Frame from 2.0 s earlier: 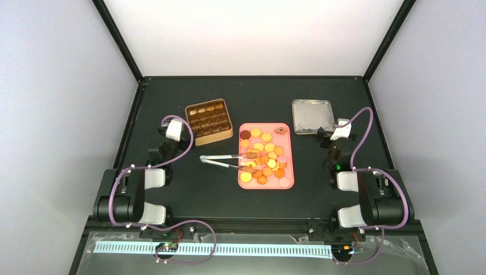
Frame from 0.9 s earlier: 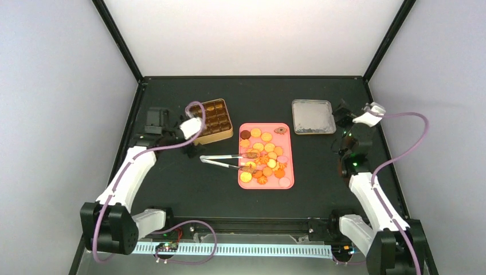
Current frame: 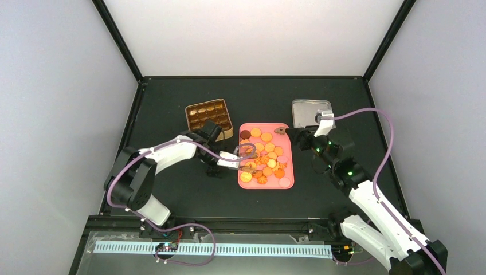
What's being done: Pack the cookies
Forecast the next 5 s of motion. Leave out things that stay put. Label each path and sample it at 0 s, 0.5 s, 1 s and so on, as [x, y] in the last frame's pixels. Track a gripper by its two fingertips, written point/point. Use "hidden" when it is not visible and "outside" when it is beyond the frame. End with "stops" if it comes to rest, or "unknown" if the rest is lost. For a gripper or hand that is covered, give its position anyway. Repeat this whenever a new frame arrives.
white-handled metal tongs: [229, 161] [229, 161] [228, 160] [228, 160] [228, 160] [228, 160] [227, 157] [240, 120] [241, 103] stops
left gripper: [222, 166]/[219, 177] [225, 162]/[222, 171] [227, 157]/[224, 167] [230, 152]/[227, 161] [233, 148]/[230, 157] [234, 151]/[231, 157] [233, 149]/[231, 154] [241, 112]/[239, 117] [241, 96]/[240, 102] [239, 96]/[238, 102] [231, 93]/[232, 105]
right gripper: [286, 132]/[296, 128] [281, 136]/[292, 132] [277, 138]/[288, 133] [276, 138]/[287, 133] [276, 139]/[287, 134] [276, 140]/[287, 135] [276, 140]/[287, 135] [272, 137]/[282, 129] [256, 134]/[262, 122] [240, 133]/[244, 123] [241, 131]/[242, 124]

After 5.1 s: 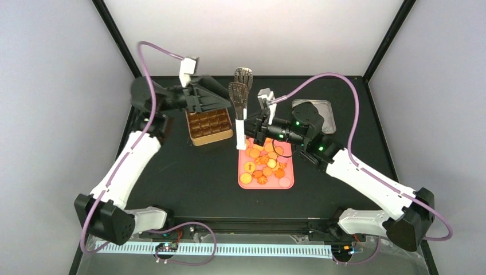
white-handled metal tongs: [241, 107] [234, 121] [223, 134] [222, 135] [224, 139] [227, 145] [227, 146] [226, 146] [226, 146] [218, 142] [223, 145]
left gripper: [229, 92]/[231, 106] [201, 132]/[198, 147] [228, 155]/[223, 167] [231, 152]/[225, 164] [229, 150]/[224, 163] [226, 150]/[223, 163] [224, 150]/[221, 161] [222, 150]/[220, 160] [222, 153]/[221, 159] [218, 151]/[217, 157] [222, 153]/[221, 159]
right gripper: [241, 130]/[241, 124] [243, 134]/[246, 129] [228, 144]/[232, 139] [227, 145]/[231, 140] [231, 146]/[234, 142] [235, 149]/[238, 144] [236, 149]/[239, 145] [236, 149]/[239, 144] [234, 150]/[237, 145] [227, 143]/[230, 139] [229, 141]/[232, 137]

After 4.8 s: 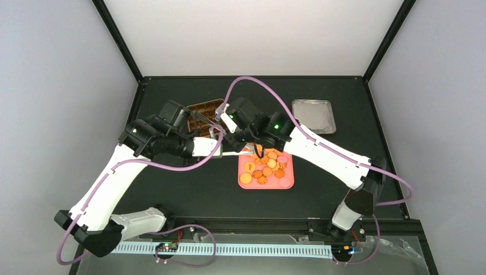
white-handled metal tongs: [219, 142] [230, 144] [236, 126] [240, 123] [240, 124] [239, 125] [239, 125] [238, 126] [237, 131] [251, 133] [266, 130]
left gripper: [219, 151]/[219, 157] [226, 153]/[225, 158] [235, 137]/[233, 143] [241, 136]/[240, 142] [240, 138]/[239, 143] [239, 139]/[238, 144] [238, 140]/[237, 145] [237, 140]/[236, 146] [235, 139]/[234, 146] [214, 124]/[211, 131] [192, 115]/[188, 123]
right gripper: [228, 142]/[231, 137] [236, 135]/[242, 129] [255, 120]/[273, 103] [253, 128]/[268, 110] [248, 127]/[262, 110] [243, 127]/[255, 111] [238, 127]/[248, 113] [235, 126]/[243, 117] [235, 130]/[240, 124] [248, 131]/[252, 127] [261, 129]/[266, 125]

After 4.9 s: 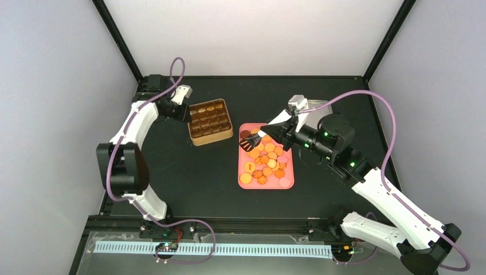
white-handled metal tongs: [265, 130] [271, 128] [271, 128] [273, 127] [271, 135] [268, 138] [265, 140] [264, 140] [262, 135] [256, 126] [231, 118]
gold compartment tin: [209, 122] [209, 122] [209, 123] [209, 139] [214, 152] stops
orange flower cookie: [264, 160] [264, 160] [264, 160] [264, 160] [264, 160] [264, 160] [264, 159] [264, 158] [260, 153] [250, 145] [226, 138]
left gripper: [192, 115]/[188, 123] [192, 118]/[187, 124] [193, 125]/[188, 128] [192, 137]/[188, 140] [196, 152]/[191, 154] [201, 156]/[194, 157] [200, 150]/[192, 153] [191, 133]/[185, 141] [181, 132]/[175, 141] [172, 137]/[166, 146] [174, 144]/[167, 152]
right gripper: [260, 129]/[265, 125] [266, 126]/[271, 123] [267, 126]/[271, 123] [269, 125]/[273, 122] [267, 134]/[273, 133] [263, 136]/[270, 136] [260, 137]/[268, 137] [259, 137]/[267, 137] [256, 133]/[264, 133] [250, 125]/[257, 125] [225, 117]/[232, 118]

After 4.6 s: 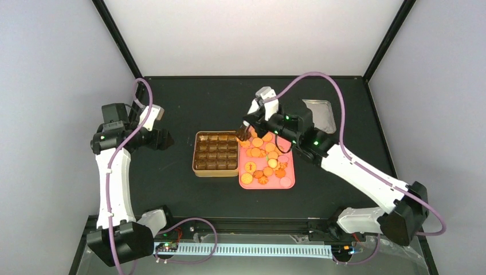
white-handled metal tongs: [250, 119] [225, 118] [199, 116] [205, 115] [211, 114] [236, 124] [267, 136] [277, 141] [278, 143] stops
gold compartment tin: [216, 153] [216, 153] [216, 153] [216, 153] [216, 153] [216, 153] [216, 153] [217, 157] [220, 165] stops
orange flower cookie: [242, 139] [220, 138] [198, 138] [200, 138] [201, 139] [202, 140] [202, 140] [203, 143] [206, 150] stops
left gripper: [173, 141]/[166, 149] [174, 146]/[167, 153] [175, 151]/[168, 158] [175, 151]/[168, 158] [175, 151]/[168, 158] [184, 148]/[177, 154] [198, 150]/[192, 154] [205, 157]/[200, 161] [208, 163]/[202, 167] [206, 161]/[200, 165] [201, 150]/[194, 157]
right gripper: [244, 119]/[251, 119] [219, 117]/[226, 117] [194, 114]/[201, 115] [200, 113]/[207, 115] [206, 112]/[214, 114] [231, 122]/[239, 123] [262, 133]/[270, 135] [273, 138]/[281, 139] [274, 140]/[281, 141] stops

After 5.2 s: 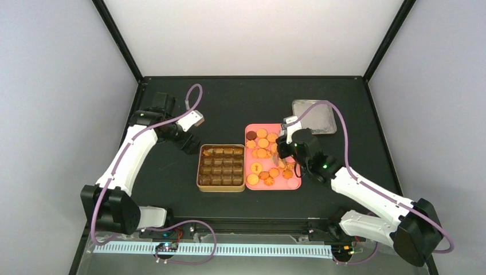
white-handled metal tongs: [280, 146] [281, 144] [281, 142] [281, 143] [282, 146] [278, 141] [271, 137] [271, 141] [276, 145] stops
right gripper: [276, 142]/[283, 144] [277, 140]/[284, 142] [277, 138]/[285, 140] [276, 139]/[283, 141] [277, 141]/[284, 143] [273, 137]/[281, 139] [267, 134]/[274, 135] [267, 137]/[275, 138] [273, 142]/[280, 143] stops

